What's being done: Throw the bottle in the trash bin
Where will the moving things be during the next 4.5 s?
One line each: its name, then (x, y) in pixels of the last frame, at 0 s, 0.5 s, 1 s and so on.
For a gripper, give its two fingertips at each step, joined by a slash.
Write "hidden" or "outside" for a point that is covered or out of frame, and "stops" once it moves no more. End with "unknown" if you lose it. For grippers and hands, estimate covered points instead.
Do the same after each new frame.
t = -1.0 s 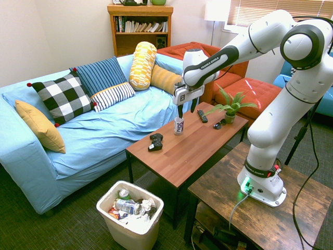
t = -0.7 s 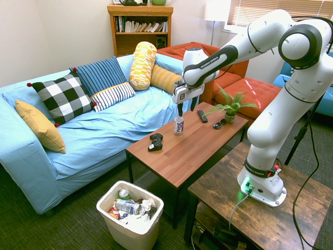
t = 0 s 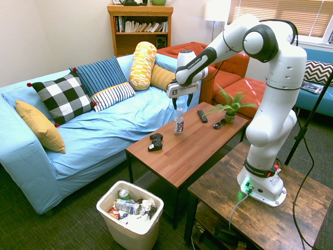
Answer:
clear plastic water bottle: (179, 123) (179, 123) (179, 123) (179, 123) (180, 123) (170, 113) (150, 127) (131, 147) (130, 166) (126, 177)
robot gripper: (176, 110)/(188, 106) (175, 112)/(188, 109) (174, 115)/(186, 112) (175, 115)/(185, 113) (176, 115)/(183, 114) (169, 106)/(175, 104) (148, 120)/(155, 117) (128, 140)/(136, 135) (127, 160)/(134, 155) (125, 169)/(134, 162)

